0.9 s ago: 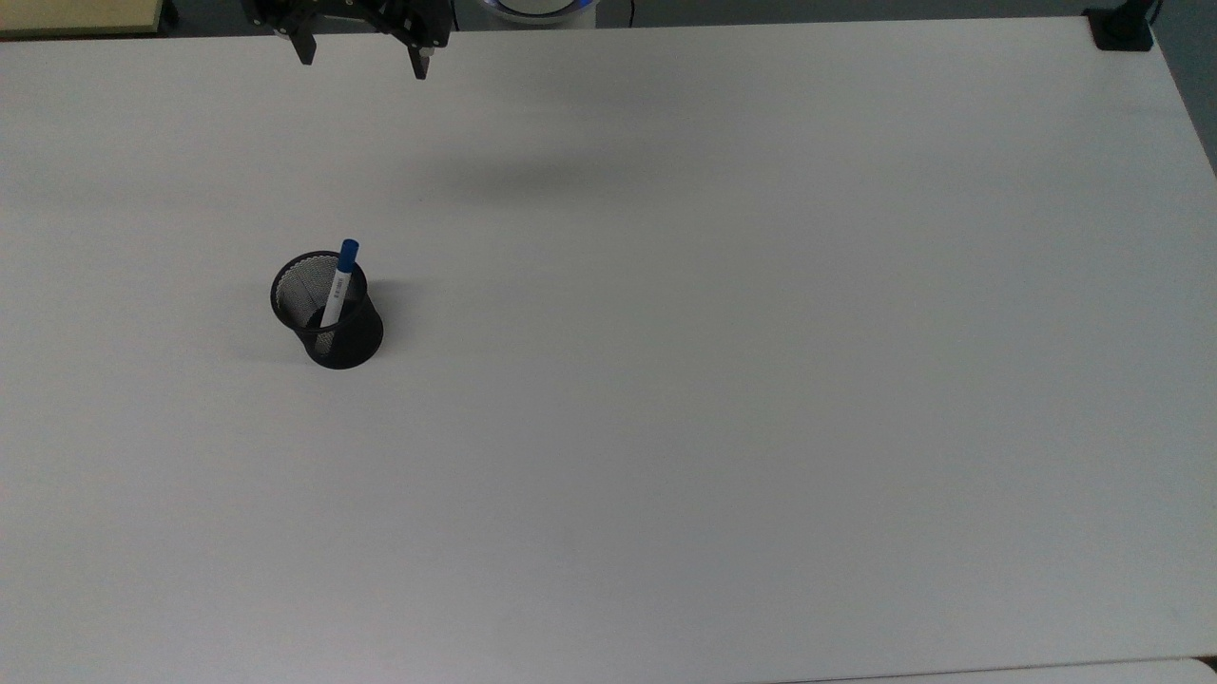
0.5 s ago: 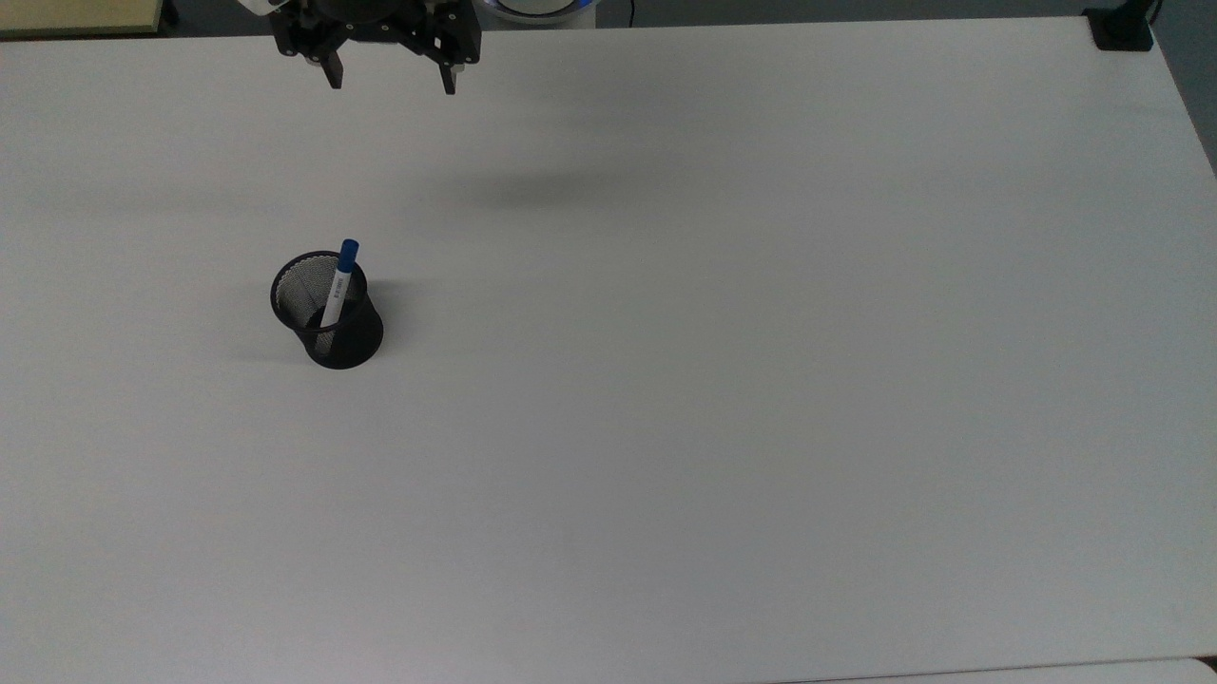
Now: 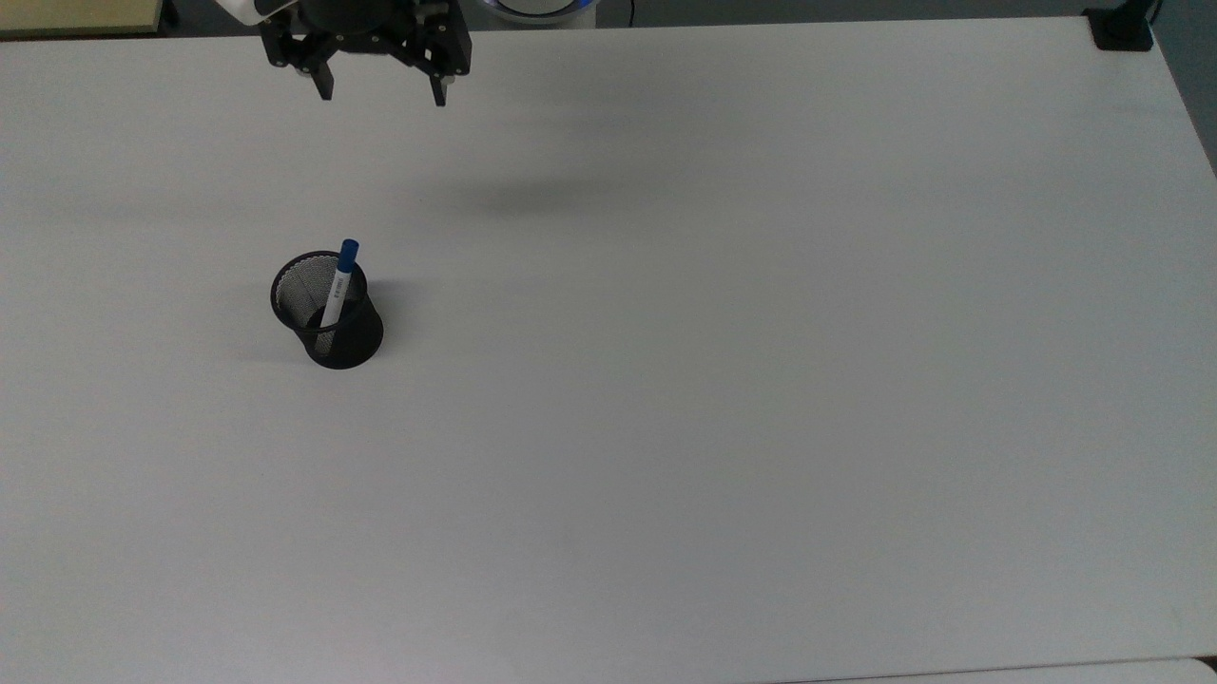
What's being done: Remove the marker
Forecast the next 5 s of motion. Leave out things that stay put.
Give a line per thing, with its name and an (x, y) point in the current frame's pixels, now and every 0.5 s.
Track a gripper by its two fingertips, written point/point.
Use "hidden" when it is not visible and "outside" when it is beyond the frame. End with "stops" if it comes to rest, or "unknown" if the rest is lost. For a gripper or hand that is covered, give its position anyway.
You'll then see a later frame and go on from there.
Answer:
white marker with blue cap: (337, 296) (337, 296) (337, 296) (336, 296) (334, 296) (337, 292) (308, 235) (391, 167) (516, 166) hidden (571, 245)
gripper: (333, 93)/(435, 98) (308, 148)/(402, 156) (312, 193)/(384, 200) (313, 231)/(369, 236) (321, 248)/(365, 251) (330, 249)/(351, 251) (284, 195)/(307, 198) (366, 118)/(389, 119) (522, 142)/(539, 139) (546, 182)/(560, 179) (533, 271)/(566, 268)

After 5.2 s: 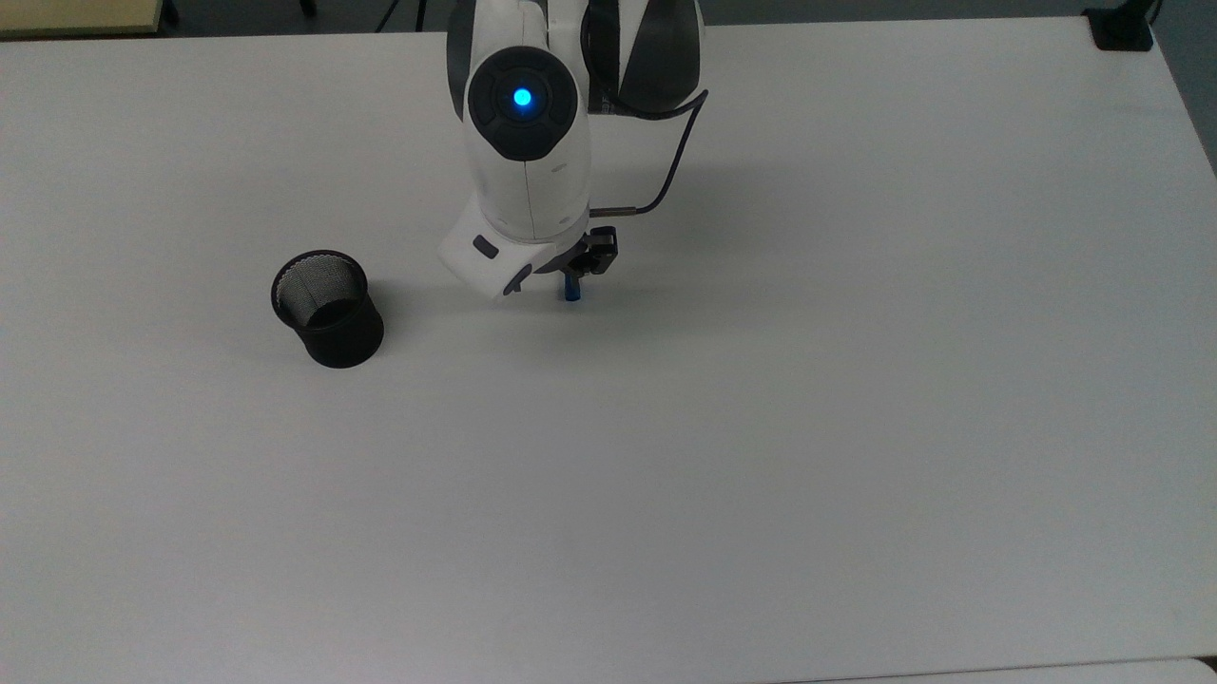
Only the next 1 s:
gripper: (520, 281)/(572, 277) (421, 199)/(518, 201) (381, 126)/(480, 134)

